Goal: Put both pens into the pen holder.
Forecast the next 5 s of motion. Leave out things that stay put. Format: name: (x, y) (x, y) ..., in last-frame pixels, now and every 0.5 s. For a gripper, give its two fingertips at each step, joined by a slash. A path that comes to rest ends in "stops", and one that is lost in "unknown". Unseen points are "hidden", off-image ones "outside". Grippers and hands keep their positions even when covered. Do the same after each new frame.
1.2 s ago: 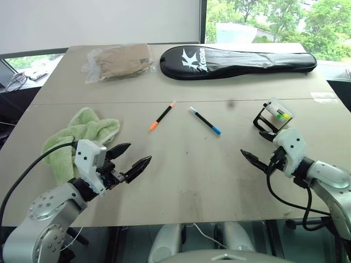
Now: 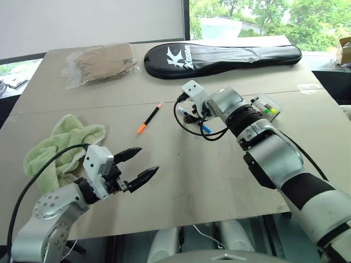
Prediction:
black pen with blue ends: (195, 120) (205, 95) (238, 71) (257, 71) (258, 78) (260, 85) (263, 94) (267, 104) (269, 113) stops
black pen with orange ends: (150, 118) (152, 117) (155, 116) (155, 117) (156, 117) (156, 117) (157, 116) (159, 116) (167, 115) (194, 117) (215, 121)
left gripper: (142, 148)/(160, 167) (140, 145)/(159, 160) (151, 135)/(169, 151) (161, 129)/(177, 148) (163, 127)/(179, 148) (166, 125)/(181, 147) (162, 123)/(175, 141) (155, 122)/(164, 131) (157, 121)/(161, 124) (182, 127)/(183, 131) (186, 127)/(191, 138)
right gripper: (187, 122)/(200, 115) (199, 91)/(202, 88) (234, 67)/(236, 64) (252, 68)/(255, 64) (253, 74)/(256, 71) (254, 81)/(257, 77) (246, 97)/(253, 89) (232, 122)/(245, 106) (216, 141)/(233, 121) (200, 129)/(212, 120) (213, 109)/(218, 106)

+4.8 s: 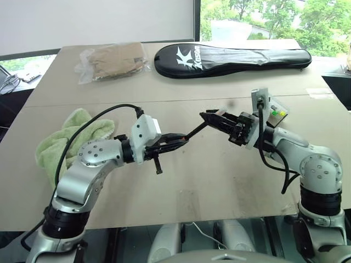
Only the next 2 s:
black pen with orange ends: (203, 125) (233, 114) (246, 113) (259, 111) (266, 111)
left gripper: (187, 135)/(189, 140) (184, 116)/(194, 134) (187, 117)/(197, 136) (191, 119)/(200, 137) (192, 119)/(201, 138)
right gripper: (200, 114)/(206, 111) (233, 101)/(235, 99) (246, 99)/(249, 95) (259, 96)/(263, 91) (262, 100)/(272, 88)

